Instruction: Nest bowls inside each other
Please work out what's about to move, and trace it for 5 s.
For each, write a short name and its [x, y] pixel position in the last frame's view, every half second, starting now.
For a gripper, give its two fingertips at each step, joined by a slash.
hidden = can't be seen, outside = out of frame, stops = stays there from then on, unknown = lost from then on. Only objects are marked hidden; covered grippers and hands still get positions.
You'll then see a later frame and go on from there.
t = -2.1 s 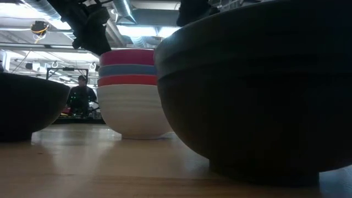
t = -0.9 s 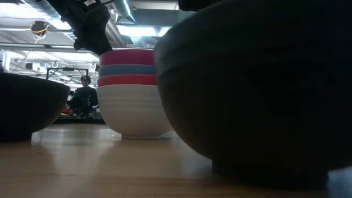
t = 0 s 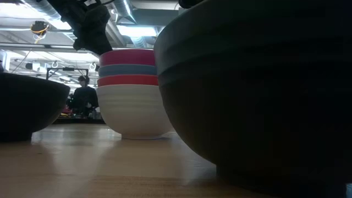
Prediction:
black bowl: [286, 87] [297, 84] [282, 61] [199, 24] [170, 22] [153, 29] [137, 42] [132, 55] [131, 68] [129, 82] [129, 84]
white bowl: [142, 111] [142, 111] [142, 111] [139, 109] [129, 112] stops
red bowl: [142, 101] [142, 101] [142, 101] [139, 99] [129, 105] stops
blue bowl: [142, 91] [142, 91] [142, 91] [139, 90] [129, 97] [127, 99] stops
pink bowl: [143, 78] [143, 78] [143, 78] [140, 78] [130, 88] [128, 90] stops
robot's left gripper: [110, 57]/[113, 54] [110, 57]/[113, 54] [110, 57]/[113, 54] [110, 57]/[113, 54] [110, 57]/[113, 54] [110, 57]/[113, 54] [110, 57]/[113, 54] [110, 57]/[113, 54] [110, 57]/[113, 54] [93, 57]/[93, 50] [74, 42]/[71, 31]
robot's right gripper: [205, 63]/[200, 77] [209, 77]/[205, 86] [211, 84]/[211, 84] [178, 22]/[178, 22] [168, 30]/[168, 30] [157, 26]/[157, 26] [143, 41]/[143, 41] [137, 48]/[139, 51] [147, 30]/[149, 36] [166, 25]/[166, 34] [190, 59]/[190, 65]

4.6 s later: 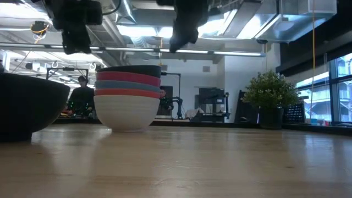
black bowl: [10, 106] [10, 106] [10, 106] [10, 106] [10, 106] [10, 106] [10, 106] [10, 106] [10, 106] [12, 106] [23, 99]
robot's left gripper: [90, 53]/[89, 45] [74, 43]/[71, 32] [80, 51]/[79, 43] [67, 56]/[66, 46] [56, 50]/[56, 37] [52, 73]/[52, 68] [43, 77]/[40, 71] [37, 84]/[32, 78] [36, 95]/[30, 92] [26, 106]/[22, 105] [29, 105]/[29, 105]
robot's right gripper: [170, 41]/[170, 48] [199, 53]/[199, 59] [204, 33]/[204, 42] [212, 41]/[211, 49] [211, 41]/[210, 48] [210, 40]/[209, 47] stops

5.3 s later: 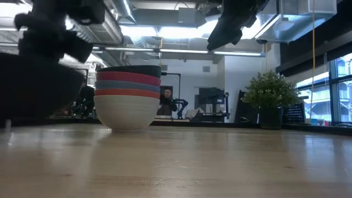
black bowl: [129, 84] [129, 84] [129, 84] [129, 84] [129, 84] [129, 84] [131, 84] [133, 83] [134, 83] stops
black bowl: [32, 86] [98, 19] [115, 38] [129, 58] [128, 77] [129, 77] [131, 76] [133, 76] [134, 76] stops
white bowl: [127, 113] [127, 113] [127, 113] [127, 113] [127, 113] [127, 113] [129, 113] [131, 113] [133, 113] stops
red bowl: [127, 106] [127, 106] [127, 106] [127, 106] [127, 106] [127, 106] [129, 106] [131, 106] [133, 106] [134, 106] [136, 106]
blue bowl: [127, 99] [127, 99] [127, 99] [127, 99] [127, 99] [127, 99] [130, 99] [132, 99] [133, 98] stops
pink bowl: [128, 90] [128, 90] [128, 90] [128, 90] [128, 90] [128, 90] [130, 90] [132, 90] [134, 90] stops
robot's left gripper: [32, 94]/[32, 94] [94, 37]/[94, 37] [119, 55]/[119, 55] [122, 67]/[122, 67] [123, 72]/[124, 71] [122, 72]/[123, 71] [124, 71]/[125, 70] [133, 69]/[135, 67] [140, 66]/[142, 64] [142, 56]/[144, 53] [127, 20]/[128, 17]
robot's right gripper: [209, 41]/[208, 47] [209, 43]/[208, 49] [210, 46]/[209, 51] [213, 48]/[211, 53] [213, 48]/[211, 53] [213, 48]/[211, 53] [213, 48]/[211, 53] [214, 42]/[213, 47] [222, 48]/[221, 51] [225, 49]/[223, 53] [232, 30]/[231, 34]

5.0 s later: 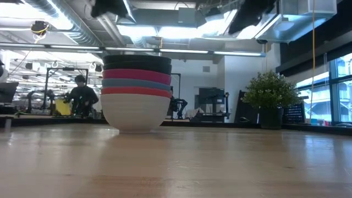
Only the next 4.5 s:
robot's left gripper: [127, 20]/[128, 17] [114, 10]/[115, 6] [112, 45]/[113, 42] [108, 70]/[109, 68] [102, 79]/[104, 77] [101, 82]/[102, 81] stops
robot's right gripper: [232, 30]/[231, 34] [249, 7]/[247, 14] [262, 49]/[263, 54] [266, 77]/[267, 81] [272, 98]/[276, 99] stops

